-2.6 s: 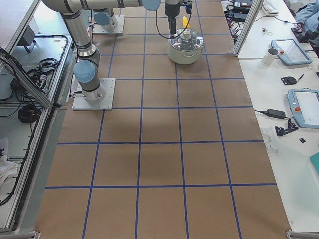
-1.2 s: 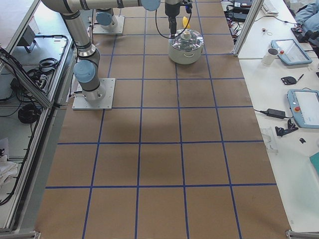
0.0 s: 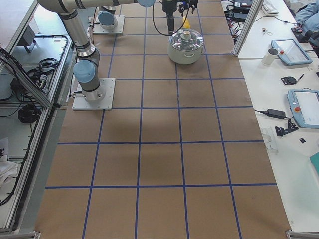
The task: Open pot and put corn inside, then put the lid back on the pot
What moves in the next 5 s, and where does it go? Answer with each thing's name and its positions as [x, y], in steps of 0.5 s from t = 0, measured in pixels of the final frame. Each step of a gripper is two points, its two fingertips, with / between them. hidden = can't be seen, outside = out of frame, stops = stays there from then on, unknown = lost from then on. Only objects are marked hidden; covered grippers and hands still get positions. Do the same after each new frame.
yellow corn cob: [186, 23] [186, 23] [186, 23] [186, 23] [187, 23] [187, 20] [186, 11] [185, 8] [184, 8] [184, 8] hidden
robot's left gripper: [191, 15]/[182, 17] [191, 18]/[182, 21] [191, 20]/[182, 23] [190, 22]/[182, 23] [188, 23]/[183, 24] [188, 19]/[184, 20] [186, 9]/[182, 10] [184, 1]/[181, 2] [185, 5]/[181, 6] stops
robot's right gripper: [170, 27]/[171, 36] [170, 25]/[171, 35] [169, 25]/[171, 35] [169, 25]/[171, 35] [169, 26]/[171, 35] [169, 26]/[171, 35] [169, 26]/[171, 35] [170, 26]/[171, 35] [170, 26]/[172, 35] [172, 26]/[174, 35] [187, 24]/[188, 34]

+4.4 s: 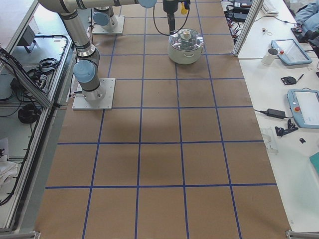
yellow corn cob: [184, 8] hidden hidden hidden hidden hidden hidden hidden hidden [186, 25] [186, 31]
glass pot lid: [186, 39] [186, 39] [186, 39] [186, 39] [186, 39] [185, 37] [184, 34] [184, 31] [179, 34] [173, 38] [173, 38]
robot's left gripper: [185, 5]/[181, 6] [185, 5]/[181, 6] [185, 5]/[181, 6] [185, 6]/[181, 7] [185, 6]/[181, 7] [185, 6]/[181, 7] [185, 6]/[181, 7] [185, 7]/[181, 8] [184, 13]/[180, 14] [187, 24]/[183, 25] [187, 29]/[183, 30]
robot's right gripper: [171, 26]/[172, 35] [186, 24]/[186, 34] [191, 25]/[190, 35] [189, 28]/[188, 37] [188, 31]/[188, 38] [187, 34]/[187, 38] [188, 29]/[189, 33] [185, 23]/[186, 28] [179, 26]/[180, 31] [175, 29]/[176, 34] [174, 29]/[175, 34]

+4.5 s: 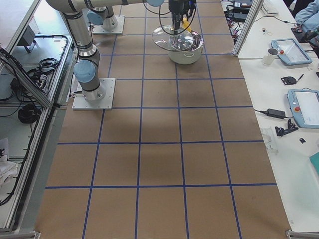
yellow corn cob: [186, 25] [186, 32] [185, 39] [185, 43] [186, 44] stops
glass pot lid: [173, 38] [173, 38] [172, 38] [172, 38] [172, 38] [173, 38] [177, 36] [181, 35] [184, 33] [187, 32] [187, 34]
robot's left gripper: [187, 25]/[183, 26] [187, 29]/[183, 30] [187, 36]/[183, 37] [188, 37]/[184, 39] [192, 31]/[180, 36] [191, 22]/[180, 28] [193, 9]/[184, 15] [190, 5]/[186, 11] [184, 3]/[184, 9] [181, 1]/[181, 8] [180, 1]/[181, 8]
robot's right gripper: [174, 29]/[176, 34] [174, 29]/[175, 34] [173, 29]/[175, 34] [173, 29]/[175, 34] [173, 29]/[175, 34] [174, 29]/[175, 34] [175, 29]/[176, 34] [182, 26]/[183, 31] [188, 23]/[188, 28] [188, 25]/[189, 30] [188, 28]/[189, 33]

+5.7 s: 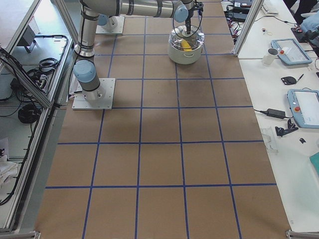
robot's right gripper: [188, 30]/[189, 35] [188, 31]/[188, 35] [187, 32]/[187, 37] [187, 32]/[187, 37] [187, 32]/[188, 37] [187, 33]/[188, 38] [188, 34]/[189, 38] [187, 35]/[188, 39] [187, 31]/[188, 40] [187, 26]/[188, 35] [174, 26]/[175, 36]

